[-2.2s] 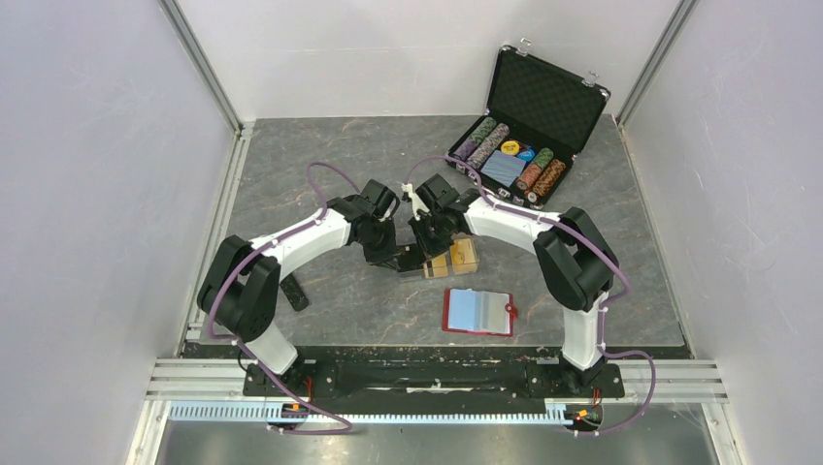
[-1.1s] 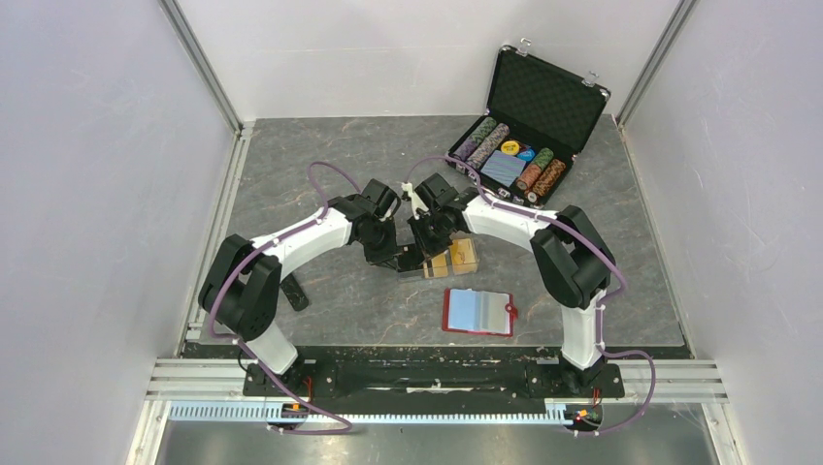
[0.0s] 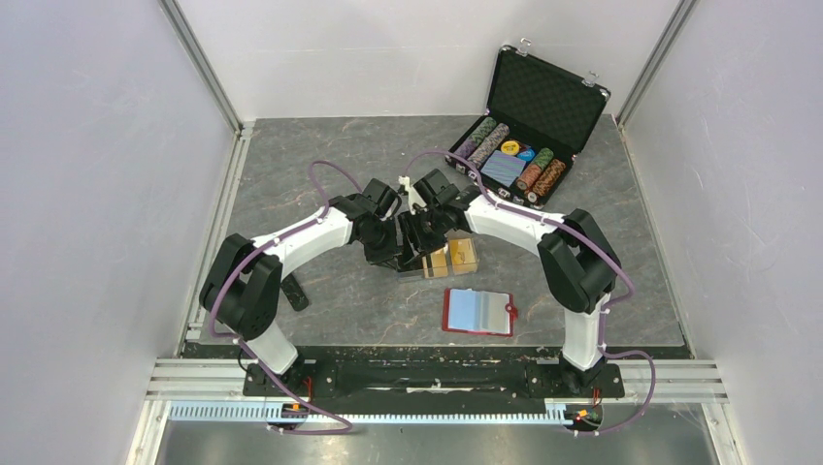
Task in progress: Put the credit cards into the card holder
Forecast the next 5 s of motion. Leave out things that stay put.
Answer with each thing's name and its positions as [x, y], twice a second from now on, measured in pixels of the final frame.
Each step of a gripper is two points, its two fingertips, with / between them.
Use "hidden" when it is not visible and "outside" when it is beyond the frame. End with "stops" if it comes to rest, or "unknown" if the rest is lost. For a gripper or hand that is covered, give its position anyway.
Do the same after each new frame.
robot's right gripper: [406, 259]/[416, 255] [415, 263]/[419, 262] [410, 263]/[410, 263] [412, 263]/[418, 261] [412, 266]/[427, 261] [419, 268]/[421, 267] [421, 266]/[422, 266] [416, 268]/[420, 266] [408, 266]/[416, 264] [419, 269]/[423, 268] [421, 268]/[426, 266]

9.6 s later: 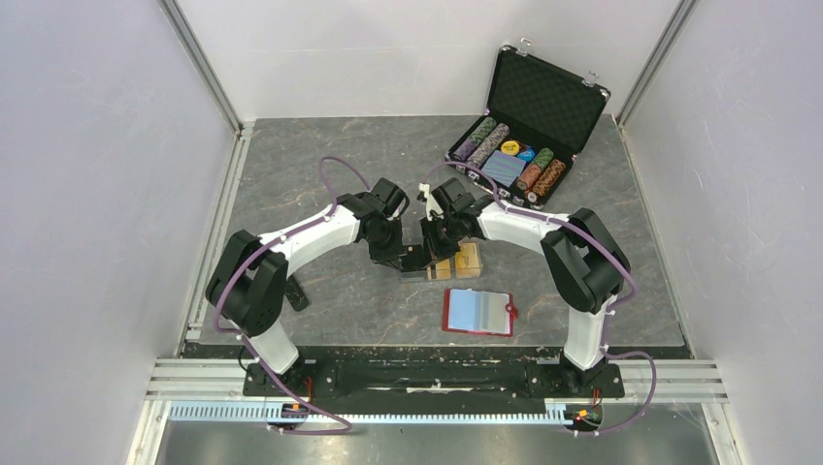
black credit card: [413, 258] [413, 257] [413, 255] [414, 252] [413, 249] [416, 239] [431, 229] [442, 226] [446, 237] [449, 242] [449, 244]
black credit card: hidden hidden hidden [413, 259] [413, 259] [408, 259] [380, 258] [369, 262] stops
clear tray with gold cards: [441, 261] [441, 261] [441, 261] [441, 261] [441, 261] [436, 260] [407, 256] [395, 259] stops
robot's left gripper: [402, 267]/[402, 267] [402, 267]/[402, 267] [402, 267]/[402, 267] [402, 267]/[402, 267] [402, 267]/[402, 267] [400, 266]/[400, 266] [363, 266]/[363, 266] [363, 250]/[376, 246] [435, 229]/[443, 226] [453, 228]/[453, 228] [451, 229]/[452, 228]
robot's right gripper: [423, 265]/[423, 265] [422, 262]/[422, 262] [420, 261]/[420, 261] [405, 257]/[406, 256] [410, 264]/[410, 264] [420, 243]/[420, 243] [436, 240]/[436, 240] [445, 235]/[445, 235] [446, 247]/[447, 247] [449, 246]/[456, 246] [454, 247]/[454, 247]

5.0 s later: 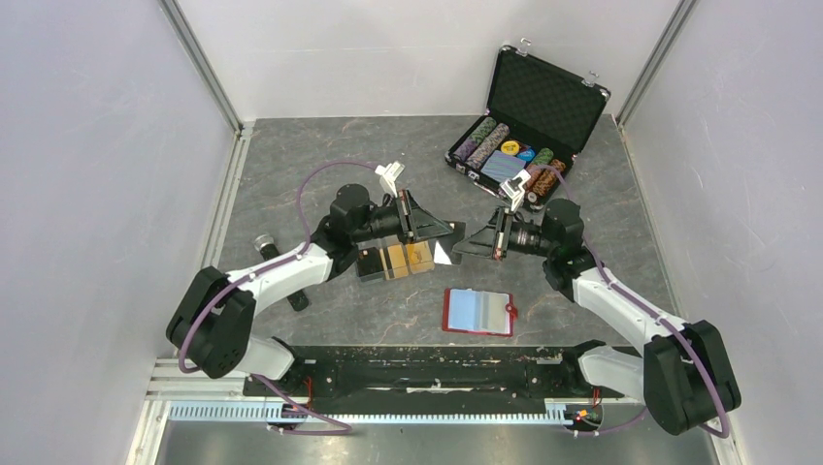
black credit card: [449, 244] [473, 264] [488, 299] [487, 306] [485, 310] [482, 311] [481, 310] [480, 309] [476, 308] [470, 306] [467, 306]
robot's left gripper: [450, 230]/[452, 229] [446, 269]/[448, 269] [453, 307]/[453, 307] [443, 311]/[443, 311] stops
robot's right gripper: [454, 247]/[454, 247] [475, 269]/[475, 269] [492, 303]/[492, 303] [491, 311]/[491, 311] [488, 313]/[488, 313] [483, 315]/[483, 315] [482, 313]/[482, 313] [483, 312]/[483, 312] [480, 309]/[480, 309] [469, 311]/[472, 312] [466, 302]/[479, 305]

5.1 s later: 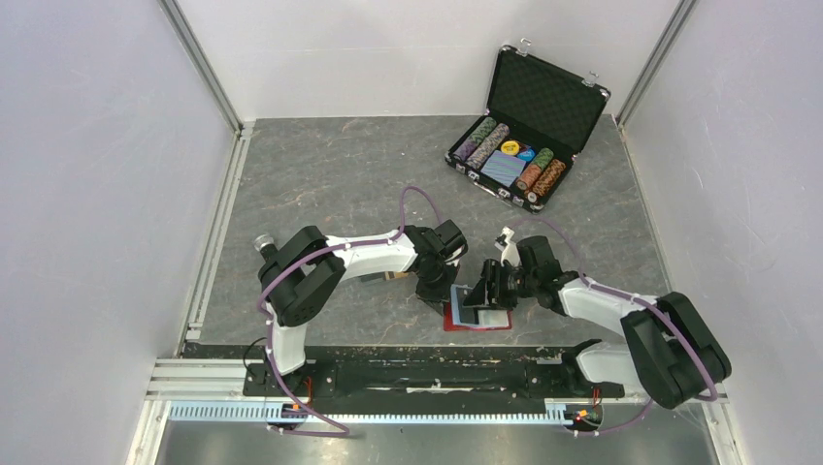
robot's left gripper: [444, 313]/[444, 313] [442, 313]/[442, 313] [432, 275]/[444, 277] [379, 243]/[390, 239] [348, 257]/[355, 255] [346, 264]/[354, 262] [354, 271]/[355, 270] stops
robot's right gripper: [463, 304]/[474, 306] [466, 308]/[468, 309] [455, 278]/[473, 277] [416, 238]/[429, 237] [377, 262]/[383, 261] [380, 268]/[384, 267] stops

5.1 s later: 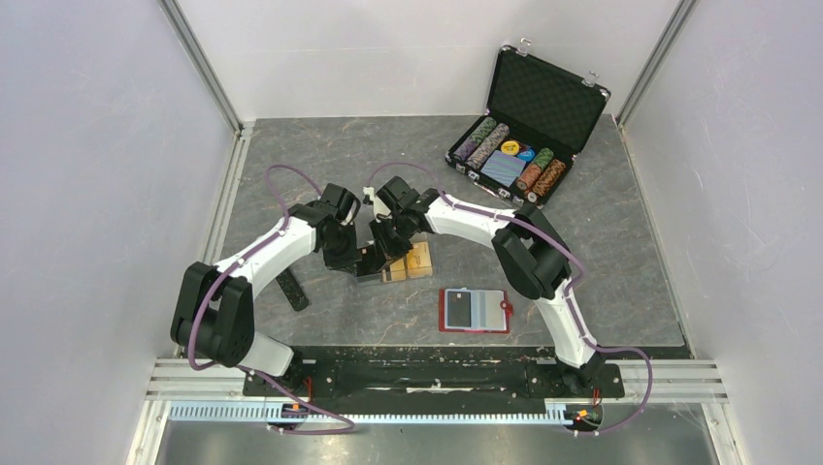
robot's right gripper: [379, 267]/[379, 267] [380, 267]/[381, 266] [385, 265]/[388, 264] [379, 263]/[390, 259] [370, 265]/[382, 260] [381, 264]/[381, 264] [392, 265]/[393, 265] [394, 265]/[404, 261] [386, 266]/[404, 259] [378, 265]/[395, 260] [374, 266]/[387, 262]

